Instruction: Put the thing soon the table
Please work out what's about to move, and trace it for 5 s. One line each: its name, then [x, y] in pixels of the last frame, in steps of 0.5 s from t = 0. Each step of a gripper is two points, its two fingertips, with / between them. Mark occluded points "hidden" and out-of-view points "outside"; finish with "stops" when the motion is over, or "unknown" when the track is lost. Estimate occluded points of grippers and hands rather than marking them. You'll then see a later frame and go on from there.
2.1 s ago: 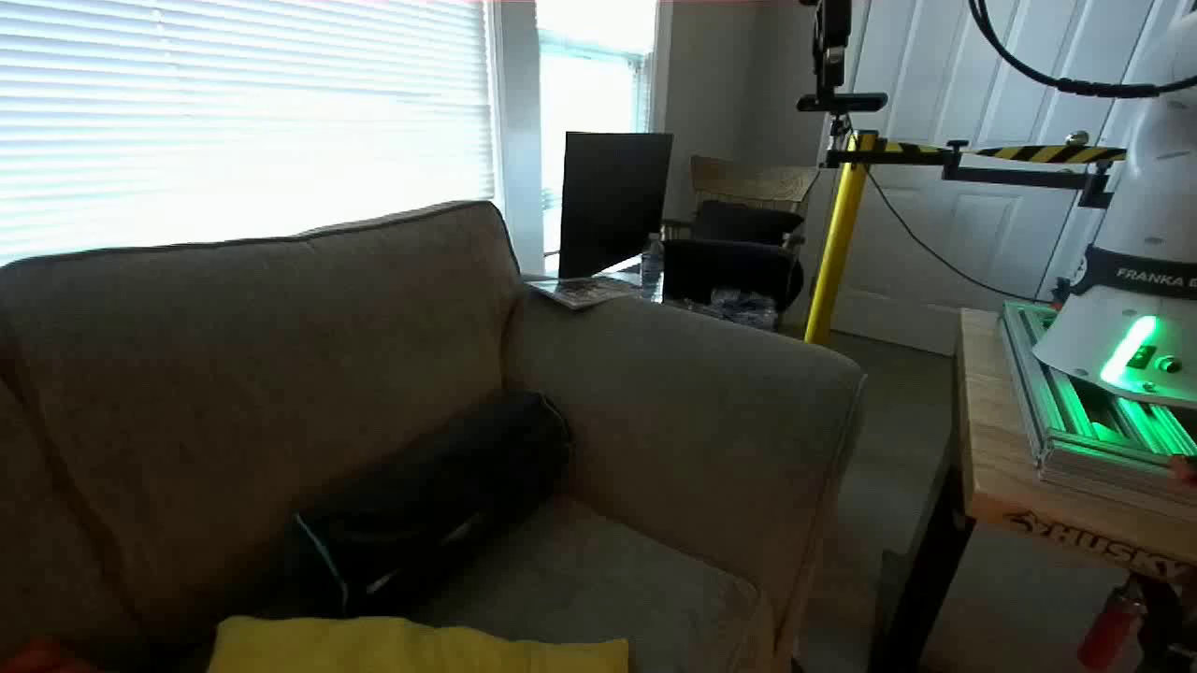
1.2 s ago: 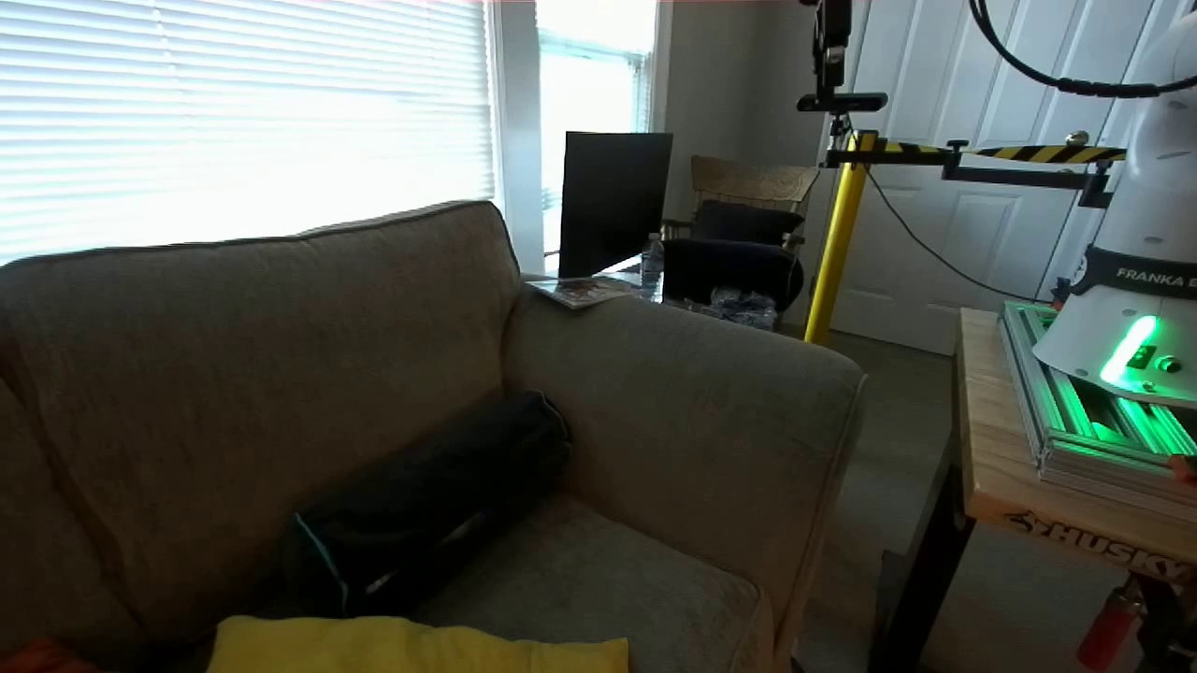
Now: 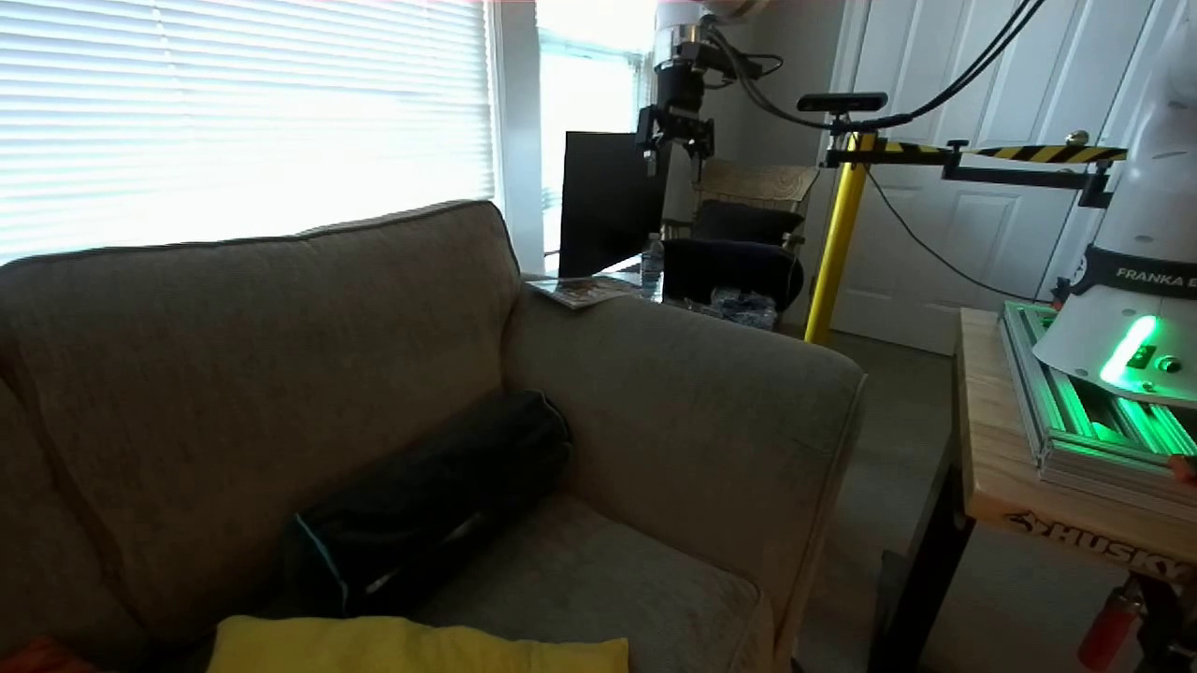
flat printed DVD case: [582, 290] [582, 290] [582, 290] [582, 290] [582, 290] [582, 290] [582, 290] [582, 290] [588, 282] [597, 272] [616, 267]
gripper: [695, 182]/[656, 178] [684, 207]/[645, 204] [681, 209]/[642, 206] [665, 227]/[627, 220] [655, 265]/[620, 252] [654, 293]/[626, 276] [635, 302]/[614, 277] [626, 300]/[613, 281] [616, 287]/[613, 283] [613, 272]/[612, 271] [645, 256]/[644, 255]

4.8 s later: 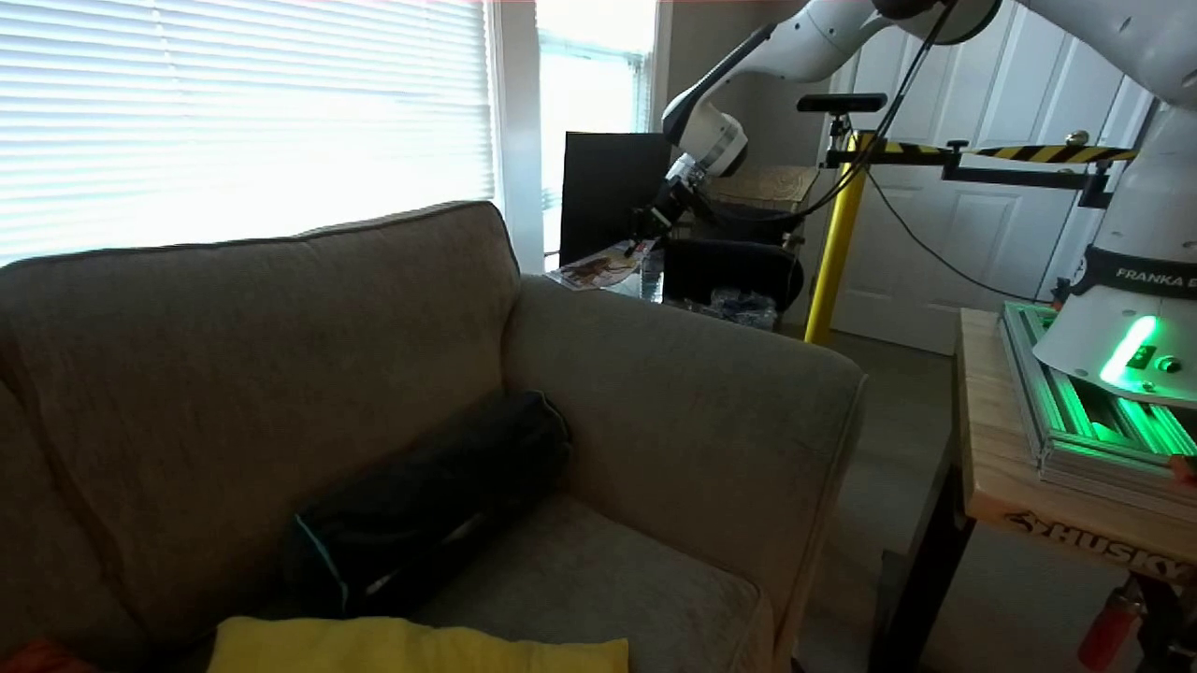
flat printed DVD case: [602, 265] [638, 269] [673, 273] [696, 271] [671, 243] [664, 236] [682, 279] [693, 314] hidden hidden hidden
gripper: [629, 260]/[628, 259] [675, 252]/[673, 251] [727, 250]/[725, 249] [720, 246]/[719, 245] [699, 211]/[698, 210] [685, 210]/[684, 209] [699, 269]/[698, 268] [717, 332]/[716, 331] [729, 335]/[718, 321] [768, 314]/[738, 290] [776, 267]/[740, 252]

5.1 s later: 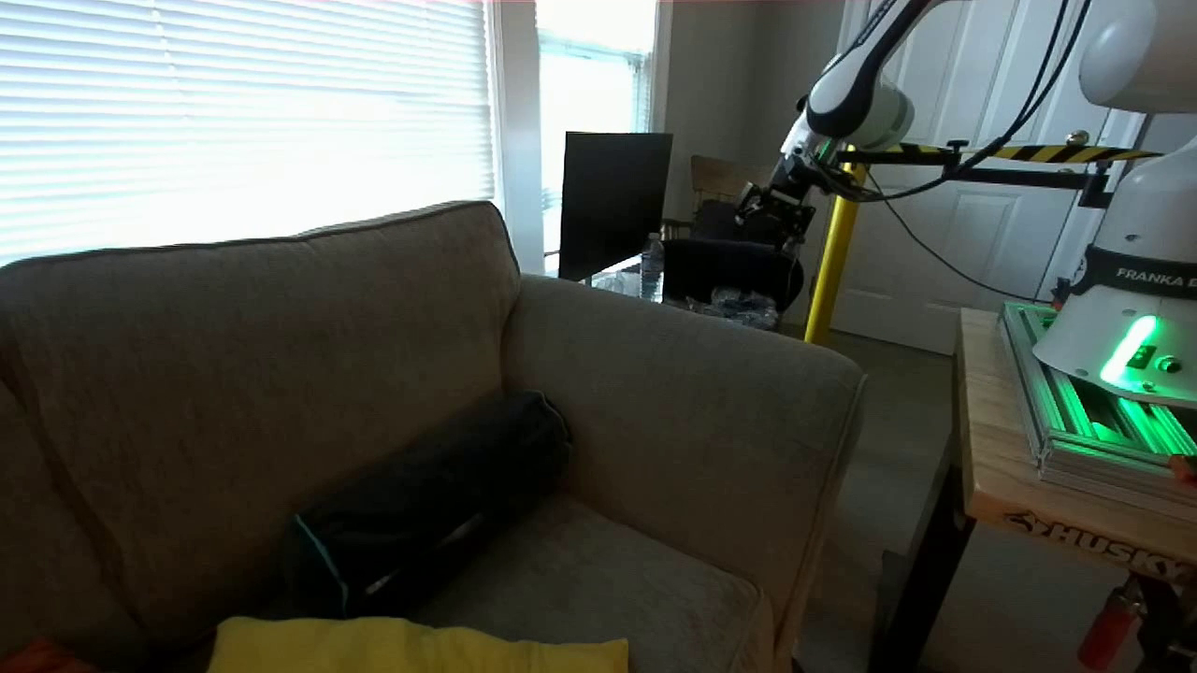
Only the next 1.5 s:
gripper: [774, 250]/[737, 237] [763, 183]/[727, 182] [755, 152]/[730, 158] [755, 152]/[730, 158]

